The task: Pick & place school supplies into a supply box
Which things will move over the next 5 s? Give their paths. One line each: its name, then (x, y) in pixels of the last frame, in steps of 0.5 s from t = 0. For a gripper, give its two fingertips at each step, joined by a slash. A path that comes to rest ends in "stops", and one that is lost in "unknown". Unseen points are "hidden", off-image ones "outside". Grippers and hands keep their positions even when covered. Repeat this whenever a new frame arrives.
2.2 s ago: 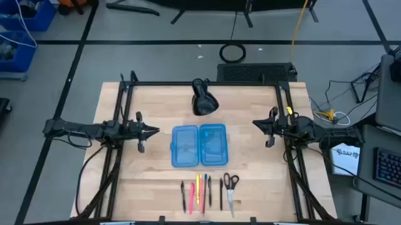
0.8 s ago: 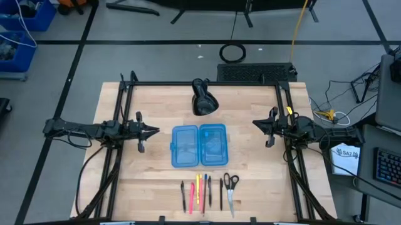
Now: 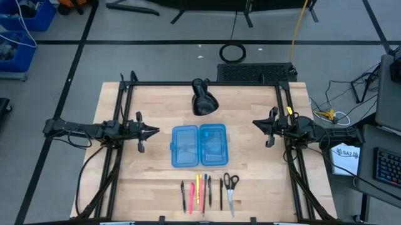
robot's left gripper: (160, 129)/(160, 130) (160, 129)/(160, 130) (160, 129)/(160, 130) (160, 128)/(160, 130) (159, 126)/(159, 128) (161, 133)/(160, 134) (170, 153)/(169, 155) (181, 177)/(182, 179) (184, 194)/(184, 194) (186, 185)/(187, 186) (177, 184)/(187, 186)

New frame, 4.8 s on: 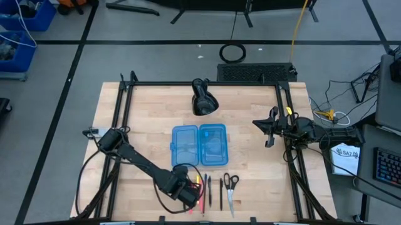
robot's left gripper: (181, 185)/(187, 187) (177, 182)/(188, 184) (178, 184)/(188, 186) (178, 185)/(187, 186) (175, 186)/(185, 188) (177, 185)/(185, 186) (178, 185)/(183, 186) (179, 185)/(182, 186) (181, 182)/(184, 183) (183, 179)/(186, 180) (186, 178)/(188, 179)

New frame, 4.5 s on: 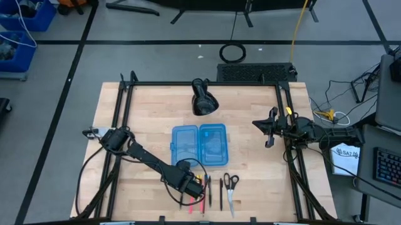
black pen: (183, 193) (186, 189) (189, 185) (195, 172) (207, 150) stops
robot's left gripper: (183, 179)/(186, 180) (186, 178)/(188, 179) (190, 171)/(193, 172) (197, 159)/(199, 160) (210, 136)/(212, 137) (209, 133)/(212, 134) (208, 136)/(210, 137) (207, 134)/(210, 135) (207, 136)/(209, 136) (209, 136)/(212, 137) (208, 135)/(215, 137)

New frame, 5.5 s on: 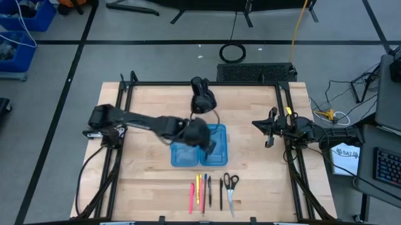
robot's left gripper: (205, 139)/(210, 142) (195, 175)/(195, 175) (196, 197)/(196, 197) (194, 195)/(194, 195) (190, 190)/(190, 190) (190, 186)/(195, 188) (188, 184)/(197, 187) (187, 185)/(196, 188) (185, 187)/(194, 190) (183, 185)/(191, 188) (181, 184)/(185, 186)

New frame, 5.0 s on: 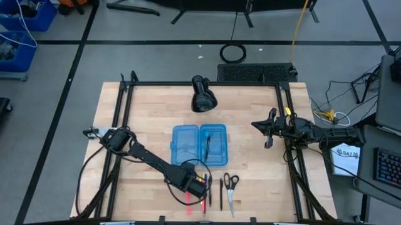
pink pen: (188, 199) (184, 200) (184, 200) (184, 200) (183, 200) (181, 199) (182, 198) (188, 193) (197, 180) (209, 156) (211, 146)
robot's left gripper: (181, 184)/(185, 186) (184, 182)/(187, 184) (182, 182)/(191, 186) (177, 188)/(186, 191) (178, 192)/(187, 195) (183, 191)/(185, 192) (183, 190)/(186, 192) (191, 186)/(193, 187) (203, 172)/(205, 173) (218, 146)/(220, 147) (208, 138)/(210, 139)

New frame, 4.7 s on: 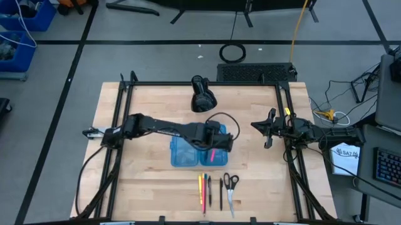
pink pen: (214, 147) (208, 145) (204, 144) stops
robot's left gripper: (216, 139)/(218, 140) (208, 136)/(210, 137) (202, 139)/(204, 139) (206, 138)/(210, 139) (222, 137)/(226, 142) (206, 157)/(206, 157) (187, 155)/(187, 155) (172, 146)/(172, 147) (168, 136)/(168, 136) (168, 132)/(168, 133) (168, 125)/(168, 127)
robot's right gripper: (251, 124)/(251, 124) (251, 124)/(251, 124) (251, 124)/(251, 124) (251, 124)/(251, 124) (251, 124)/(251, 124) (251, 127)/(251, 127) (251, 127)/(251, 127) (249, 128)/(249, 128) (251, 129)/(251, 129) (237, 148)/(237, 147) (229, 180)/(229, 180)

